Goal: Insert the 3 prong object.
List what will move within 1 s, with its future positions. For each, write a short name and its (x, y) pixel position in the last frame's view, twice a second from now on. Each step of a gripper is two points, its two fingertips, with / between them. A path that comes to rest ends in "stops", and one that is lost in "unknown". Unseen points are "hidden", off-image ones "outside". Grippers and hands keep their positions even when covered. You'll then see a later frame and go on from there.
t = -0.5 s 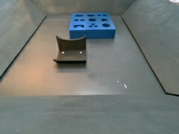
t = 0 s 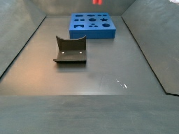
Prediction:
red three-prong peg: (98, 0) (96, 7) (95, 13)
robot gripper: outside (89, 6)/(100, 4) (89, 12)/(100, 9)

